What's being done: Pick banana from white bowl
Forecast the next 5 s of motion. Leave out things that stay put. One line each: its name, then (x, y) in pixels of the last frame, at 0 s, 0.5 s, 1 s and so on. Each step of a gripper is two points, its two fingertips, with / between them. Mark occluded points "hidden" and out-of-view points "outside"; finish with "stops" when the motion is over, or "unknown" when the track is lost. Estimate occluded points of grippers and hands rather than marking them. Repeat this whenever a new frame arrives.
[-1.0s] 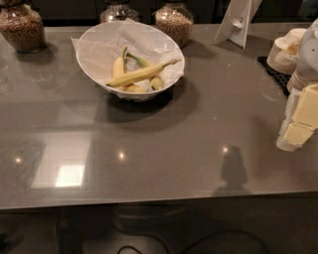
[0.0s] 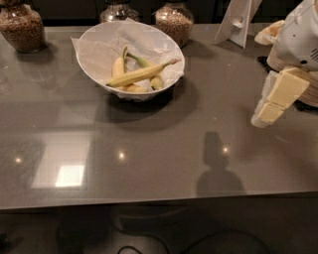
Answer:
robot gripper: (257, 124)/(257, 40) (225, 100)/(223, 21) (186, 79)/(176, 6) (171, 76)/(159, 11) (156, 73)/(142, 17) (142, 71)/(131, 32) (138, 73)/(130, 52) (138, 78)/(130, 62) (141, 86)/(131, 68) (142, 87)/(136, 68) (143, 86)/(139, 69)

